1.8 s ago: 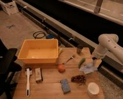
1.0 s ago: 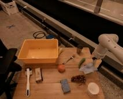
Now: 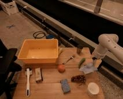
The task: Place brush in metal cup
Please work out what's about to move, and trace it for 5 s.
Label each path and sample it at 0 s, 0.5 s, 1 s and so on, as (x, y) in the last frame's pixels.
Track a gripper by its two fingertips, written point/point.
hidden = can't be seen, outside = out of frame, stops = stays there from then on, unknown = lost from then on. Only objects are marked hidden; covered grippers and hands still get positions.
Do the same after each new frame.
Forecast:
robot's right gripper: (95, 68)/(91, 58) (95, 68)/(91, 58) (89, 65)/(82, 55) (77, 65)/(68, 57) (75, 66)/(65, 58) (71, 64)/(61, 57) (61, 63)/(50, 58) (50, 65)/(37, 64) (45, 69)/(31, 69) (44, 69)/(31, 70) (37, 71)/(23, 74)

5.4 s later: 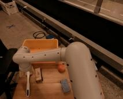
white dish brush: (28, 81) (28, 81) (28, 81) (28, 81) (28, 81) (27, 81) (27, 81) (30, 79) (32, 77) (41, 74) (52, 69)
robot's right gripper: (34, 74)/(20, 78) (33, 75)/(20, 79) (33, 76)/(19, 80) (33, 78)/(20, 81) (30, 79)/(23, 80) (27, 80)/(26, 80) (27, 80)/(26, 80) (28, 79)/(27, 79) (32, 74)/(31, 75) (40, 72)/(39, 72) (53, 68)/(52, 68)

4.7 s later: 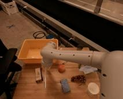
white dish brush: (46, 72) (57, 67) (58, 66) (60, 65) (66, 58) (72, 50) (72, 47) (69, 44) (71, 44) (73, 45) (74, 45)
robot's right gripper: (46, 70)/(45, 70) (57, 66)/(57, 66) (60, 65)/(59, 65) (60, 65)/(59, 65) (69, 57)/(68, 57) (72, 50)/(72, 50) (72, 47)/(72, 46) (70, 45)/(70, 45) (71, 45)/(70, 44) (75, 45)/(75, 45) (76, 46)/(76, 45)

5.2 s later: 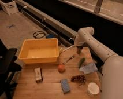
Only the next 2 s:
robot's right gripper: (75, 46)/(75, 46) (76, 48)/(76, 47) (76, 48)/(76, 48) (77, 51)/(75, 45) (78, 53)/(74, 43)

